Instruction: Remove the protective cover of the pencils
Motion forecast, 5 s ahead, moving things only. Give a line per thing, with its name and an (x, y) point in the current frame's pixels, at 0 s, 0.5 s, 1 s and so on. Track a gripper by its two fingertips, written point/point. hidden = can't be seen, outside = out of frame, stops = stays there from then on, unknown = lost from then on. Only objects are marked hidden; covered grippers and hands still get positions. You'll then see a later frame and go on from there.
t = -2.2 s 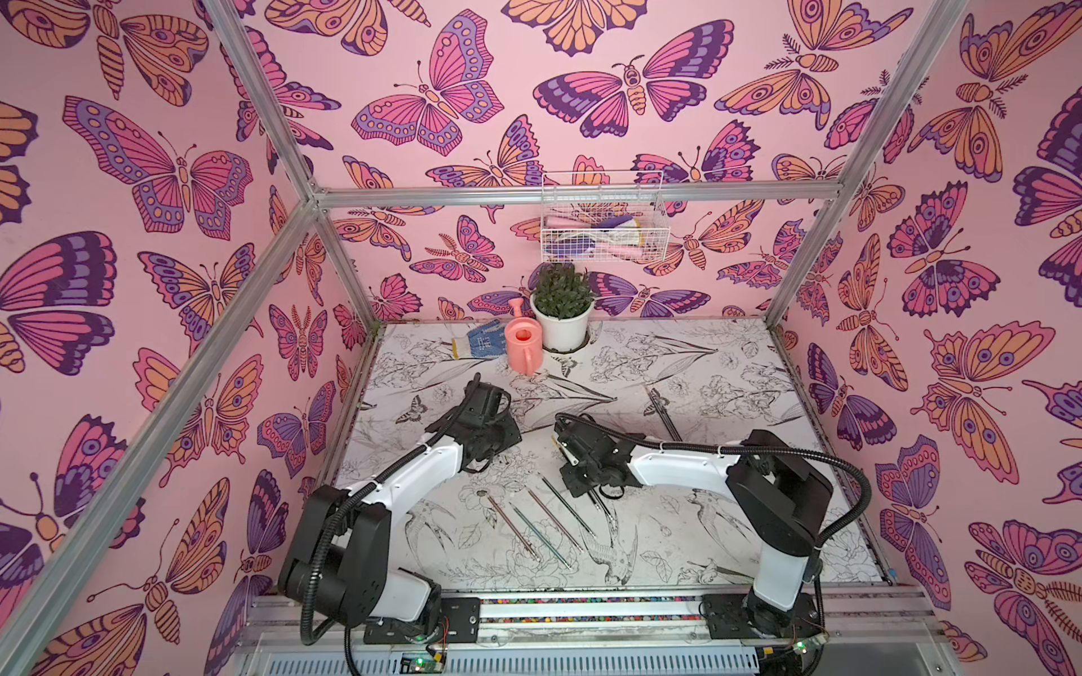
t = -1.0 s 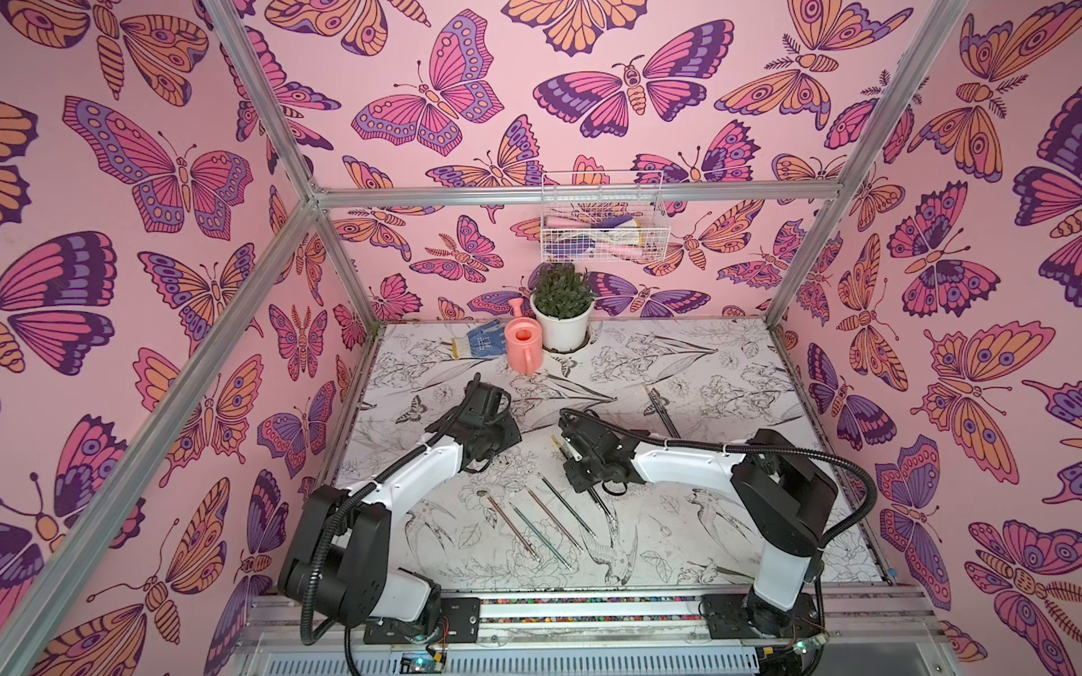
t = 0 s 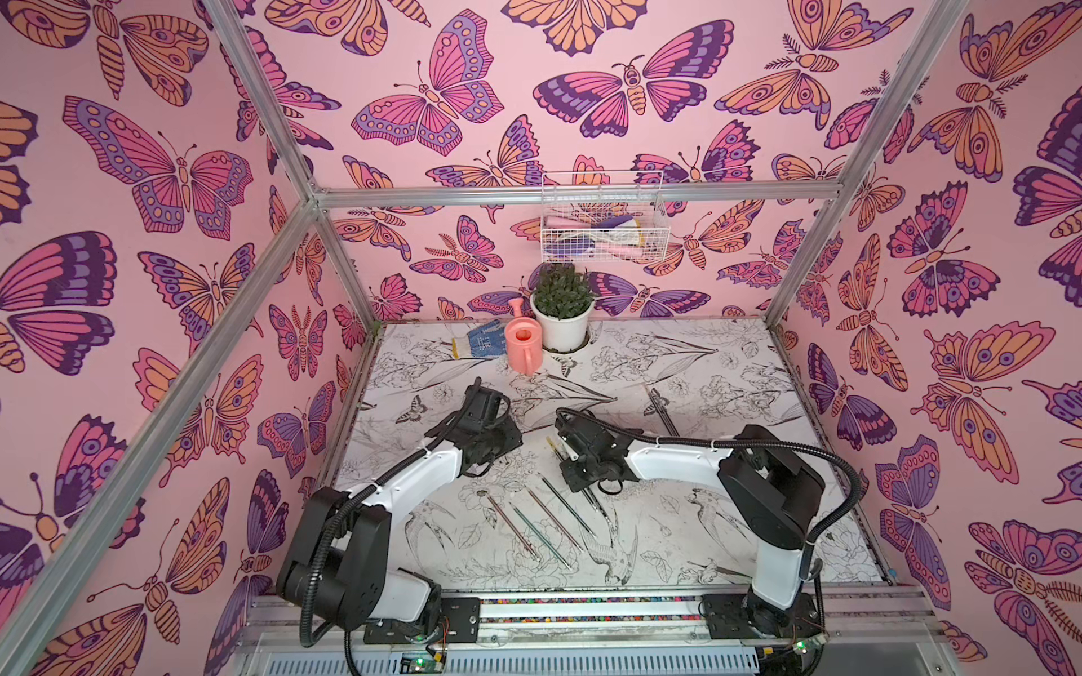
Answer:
dark blue pencil: (576, 475) (572, 474) (563, 472) (555, 474) (551, 472) (547, 473) (537, 473) (528, 485) (554, 481) (572, 481) (577, 489)
translucent yellow pencil cap: (551, 441) (547, 440) (539, 440) (530, 441) (526, 438) (522, 439) (511, 441) (487, 441) (480, 441) (490, 440) (505, 438)
robot's left gripper: (506, 442)/(521, 433) (512, 437)/(524, 430) (514, 431)/(524, 424) (517, 434)/(528, 427) (521, 436)/(529, 430) (521, 434)/(525, 432) (511, 436)/(514, 433) (484, 433)/(486, 430) (478, 434)/(480, 431) (493, 437)/(496, 434) (507, 435)/(511, 432)
robot's right gripper: (567, 471)/(570, 470) (566, 462)/(568, 461) (556, 471)/(558, 470) (550, 470)/(552, 469) (543, 464)/(545, 463) (537, 467)/(539, 465) (530, 468)/(532, 467) (520, 481)/(522, 479) (543, 481)/(545, 480) (573, 479)/(575, 478) (574, 487)/(576, 485)

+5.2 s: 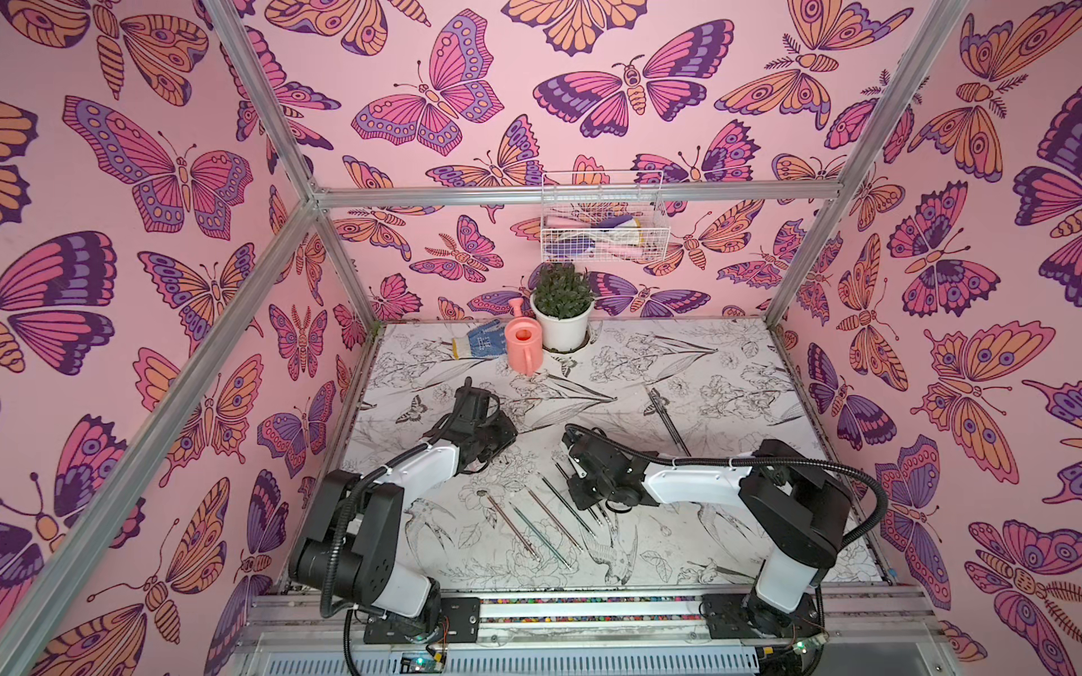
black pencil: (585, 485) (585, 485) (585, 485) (585, 485) (585, 485) (586, 485) (587, 484) (585, 478) (578, 468) (570, 467) (566, 468)
translucent yellow pencil cap: (511, 438) (518, 439) (526, 439) (537, 436) (548, 432) stops
robot's left gripper: (513, 434)/(516, 431) (521, 439)/(525, 436) (522, 445)/(526, 442) (521, 445)/(528, 441) (522, 446)/(529, 442) (525, 439)/(532, 435) (522, 438)/(530, 433) (527, 434)/(536, 428) (541, 431)/(555, 425) stops
robot's right gripper: (571, 485)/(573, 484) (566, 486)/(575, 481) (565, 478)/(576, 472) (567, 479)/(577, 474) (583, 463)/(593, 459) (580, 474)/(591, 469) (580, 481)/(586, 478) (582, 476)/(584, 475) (572, 463)/(574, 462) (561, 468)/(564, 467) (560, 468)/(563, 467)

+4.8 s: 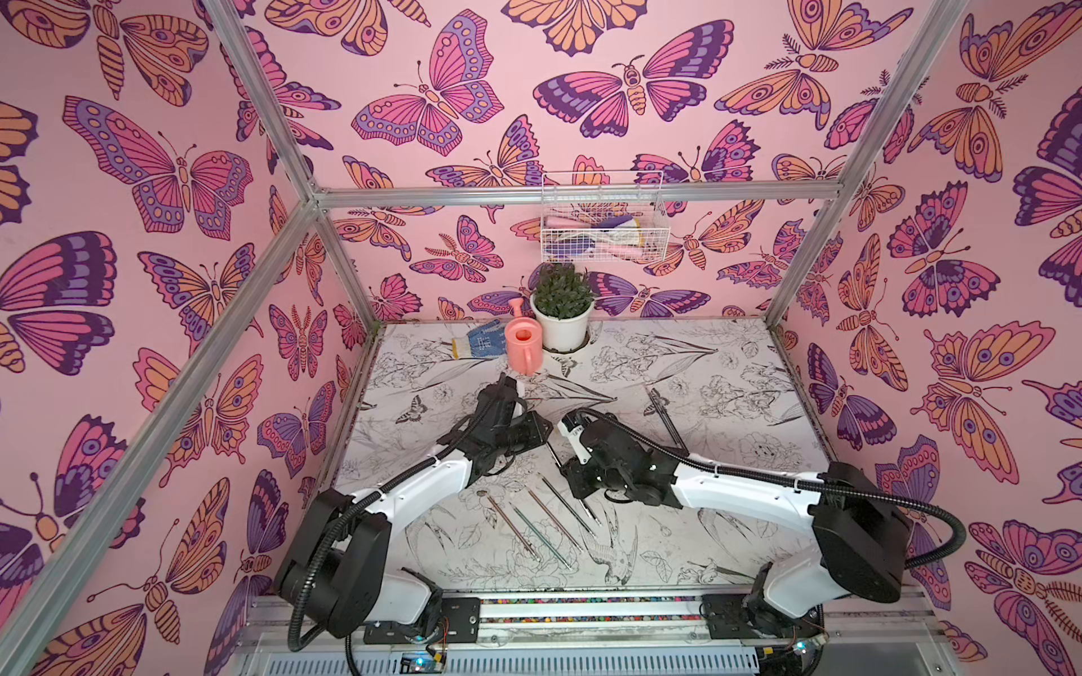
black pencil: (566, 468) (566, 468) (561, 470) (557, 478) (550, 488) (567, 488) (599, 476) (595, 475) (589, 478) stops
robot's left gripper: (546, 429)/(553, 426) (548, 428)/(552, 426) (544, 429)/(547, 428) (539, 435)/(542, 433) (525, 432)/(528, 430) (524, 430)/(527, 428) (523, 429)/(526, 427) (522, 427)/(524, 425) (522, 428)/(524, 426) (527, 438)/(530, 436) (533, 437)/(537, 435)
robot's right gripper: (560, 468)/(563, 467) (559, 467)/(562, 466) (556, 469)/(558, 468) (552, 475)/(554, 473) (545, 488)/(547, 487) (560, 488)/(562, 486) (598, 470)/(600, 469) (588, 468)/(590, 467) (582, 472)/(589, 469) (586, 460)/(600, 455) (596, 465)/(610, 460)

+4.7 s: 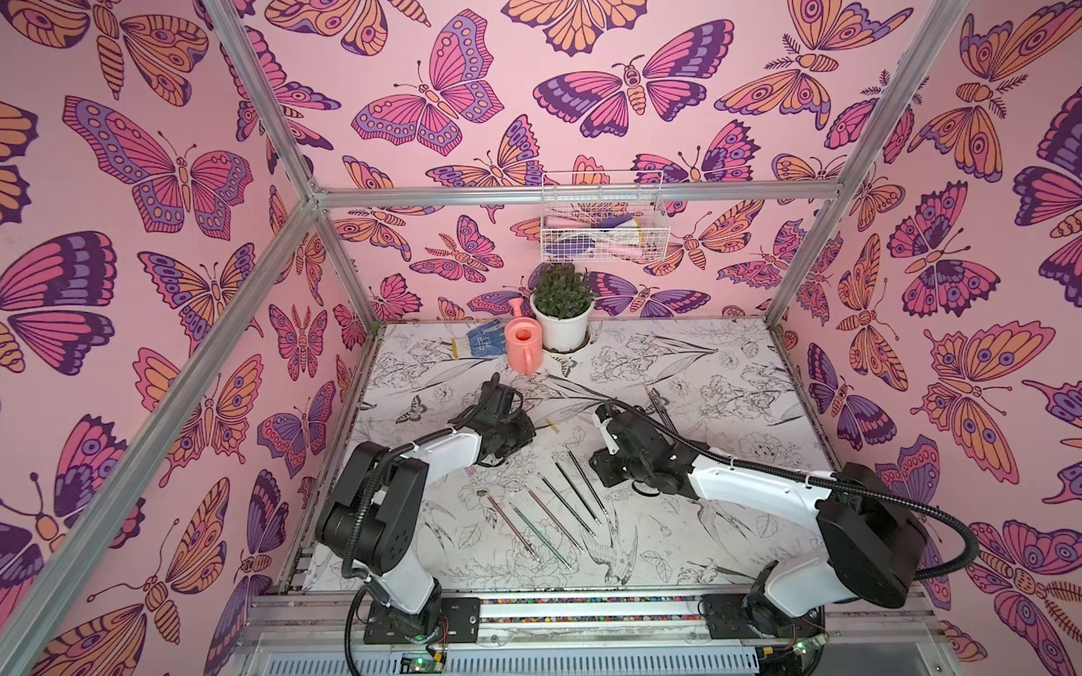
dark grey pencil: (668, 422) (668, 422) (668, 422) (668, 422) (668, 422) (668, 422) (667, 422) (665, 422) (663, 421) (658, 421) (644, 424)
robot's right gripper: (590, 460)/(603, 455) (596, 465)/(611, 460) (611, 449)/(627, 446) (662, 423)/(680, 427) (666, 425)/(677, 427) (661, 428)/(672, 431) (660, 427)/(671, 429) (662, 426)/(673, 429) (658, 429)/(668, 431) (655, 427)/(659, 427) (645, 430)/(647, 430)

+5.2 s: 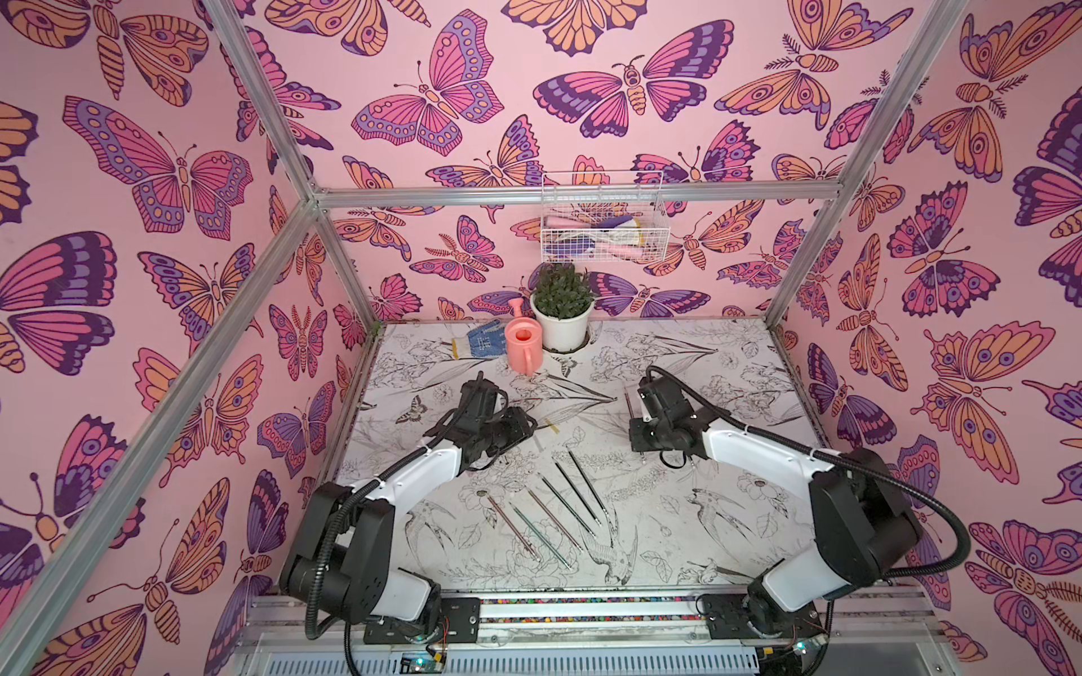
dark grey pencil: (637, 426) (587, 453) (561, 458) (555, 456) (549, 461) (544, 465) (529, 463) (527, 461) (532, 460) (537, 463) (542, 469)
robot's left gripper: (521, 433)/(537, 423) (525, 424)/(539, 416) (528, 421)/(540, 414) (532, 418)/(537, 415) (530, 417)/(533, 416) (528, 425)/(530, 424) (496, 424)/(498, 422) (494, 421)/(496, 418) (510, 426)/(512, 424) (513, 427)/(515, 425) (520, 435)/(522, 433)
robot's right gripper: (635, 433)/(637, 433) (593, 462)/(595, 461) (566, 466)/(568, 464) (555, 461)/(558, 460) (554, 463)/(556, 462) (555, 472)/(557, 471) (557, 487)/(557, 487) (551, 493)/(563, 481) (524, 461)/(541, 449) (530, 465)/(533, 463) (539, 474)/(541, 472)

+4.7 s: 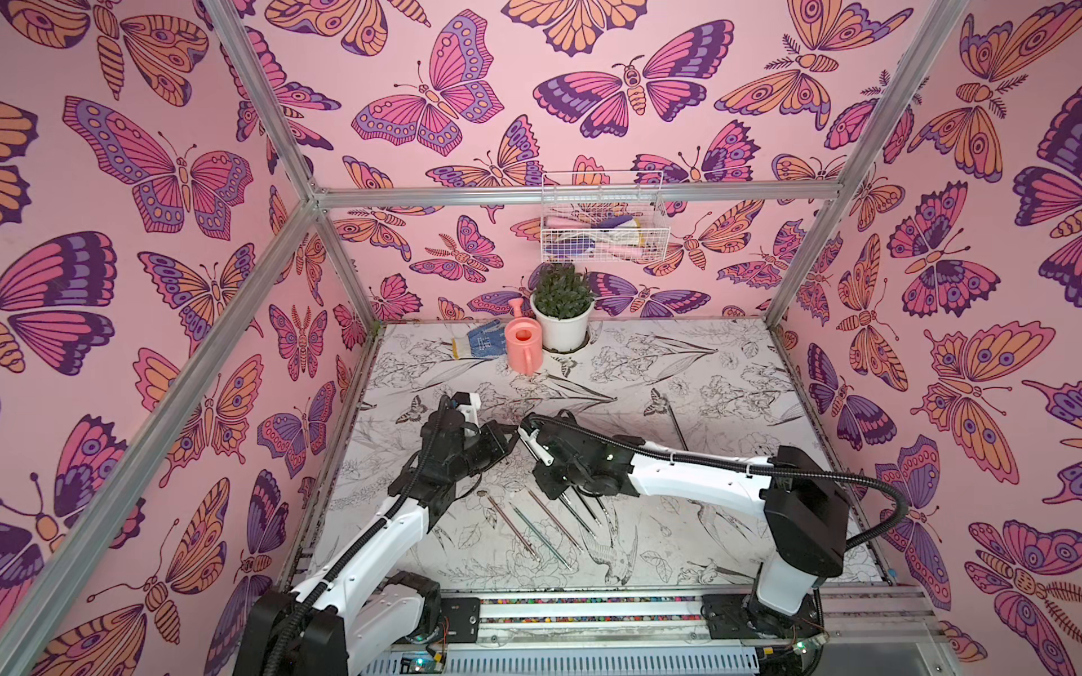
dark grey pencil: (539, 465) (544, 472) (536, 484) (540, 505) (584, 477) (618, 472) (615, 472) (605, 473) stops
robot's left gripper: (517, 430)/(519, 428) (518, 438)/(521, 436) (507, 446)/(509, 444) (460, 413)/(462, 410) (465, 419)/(466, 416) (521, 412)/(523, 409) (549, 410)/(551, 407) (559, 402)/(561, 400) (563, 409)/(566, 406) stops
robot's right gripper: (534, 469)/(536, 467) (539, 477)/(541, 475) (529, 485)/(532, 483) (536, 518)/(538, 516) (593, 478)/(595, 477) (616, 481)/(619, 480) (608, 474)/(610, 473) (602, 473)/(608, 471) (609, 481)/(615, 479) (612, 479)/(618, 477) (648, 441)/(656, 442)

